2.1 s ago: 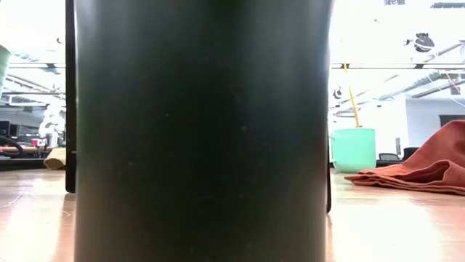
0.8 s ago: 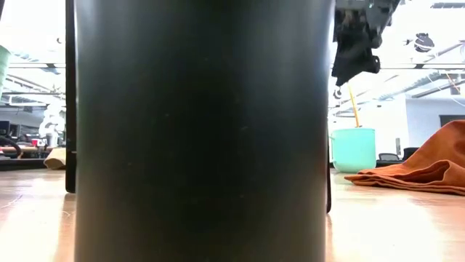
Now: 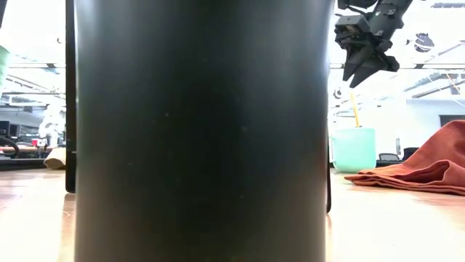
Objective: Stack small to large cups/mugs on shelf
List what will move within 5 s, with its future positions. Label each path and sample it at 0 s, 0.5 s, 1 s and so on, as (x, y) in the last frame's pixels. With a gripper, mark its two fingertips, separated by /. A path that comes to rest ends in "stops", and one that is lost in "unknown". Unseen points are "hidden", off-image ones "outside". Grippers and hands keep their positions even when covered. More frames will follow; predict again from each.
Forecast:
mint green mug: (353, 150) (353, 150) (353, 150) (353, 150) (353, 150) (353, 150) (353, 150) (354, 150) (358, 150) (366, 149) (374, 148)
black robot gripper: (344, 80)/(352, 88) (353, 82)/(359, 88) (351, 80)/(354, 87) (355, 89)/(357, 94) (366, 108)/(369, 110) (361, 110)/(365, 112) (357, 117)/(361, 119) (358, 126)/(364, 129) (360, 131)/(365, 133) (369, 137)/(374, 138) (380, 142)/(384, 143)

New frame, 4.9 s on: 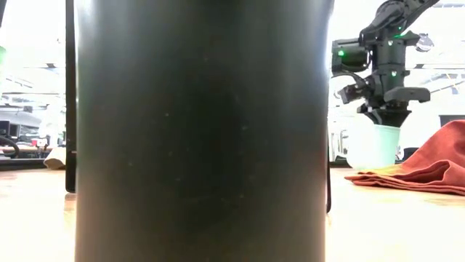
mint green mug: (373, 148) (379, 148) (379, 148) (379, 148) (379, 148) (379, 148) (379, 148) (374, 137) (364, 108) (353, 79) (341, 63)
black robot gripper: (381, 143)/(385, 144) (375, 134)/(379, 135) (364, 106)/(367, 106) (376, 113)/(388, 105) (382, 121)/(392, 117) (384, 128)/(390, 127) (386, 128)/(391, 128) (384, 114)/(387, 115) (375, 82)/(379, 82) (366, 49)/(370, 49) (355, 29)/(359, 31)

